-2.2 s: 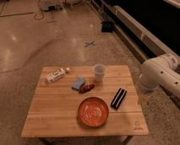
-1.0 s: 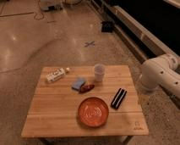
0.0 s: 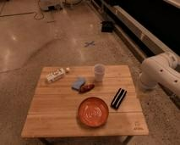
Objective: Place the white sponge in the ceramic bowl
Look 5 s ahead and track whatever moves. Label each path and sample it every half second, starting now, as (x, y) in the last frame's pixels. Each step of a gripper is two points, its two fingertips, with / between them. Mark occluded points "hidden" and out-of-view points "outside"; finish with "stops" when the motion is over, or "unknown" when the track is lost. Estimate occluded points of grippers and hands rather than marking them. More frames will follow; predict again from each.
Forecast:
robot's right gripper: (137, 99)/(134, 88) (135, 98)/(133, 87) (127, 97)/(125, 86) (123, 96)/(120, 85) (125, 95)/(122, 84) (125, 95)/(122, 84) (123, 93)/(120, 82) (122, 93)/(119, 82) (116, 92)/(113, 81) (116, 92)/(112, 81) (115, 91)/(111, 81)

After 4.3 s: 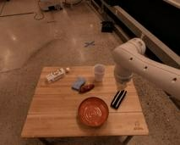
robot's right gripper: (118, 92)/(115, 81) (117, 91)/(113, 81) (115, 91)/(110, 81) (109, 91)/(105, 81) (109, 89)/(105, 80) (110, 89)/(105, 79) (104, 86)/(100, 77) (102, 85)/(98, 77) (100, 84)/(96, 75) (98, 80)/(93, 73) (93, 81)/(89, 73)

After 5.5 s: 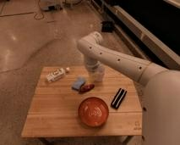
robot's right gripper: (93, 81)/(88, 74) (99, 82)/(93, 74) (95, 86)/(89, 78) (94, 86)/(88, 79) (92, 90)/(86, 83) (92, 89)/(86, 82) (93, 91)/(88, 84) (95, 93)/(89, 86) (95, 92)/(88, 85) (91, 92)/(87, 89) (94, 99)/(87, 92)

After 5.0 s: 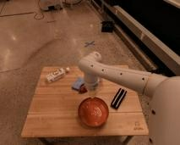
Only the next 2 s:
robot's right gripper: (94, 99)/(87, 92) (91, 100)/(85, 93) (94, 99)/(83, 87) (91, 91)/(80, 79) (89, 86)/(77, 76)

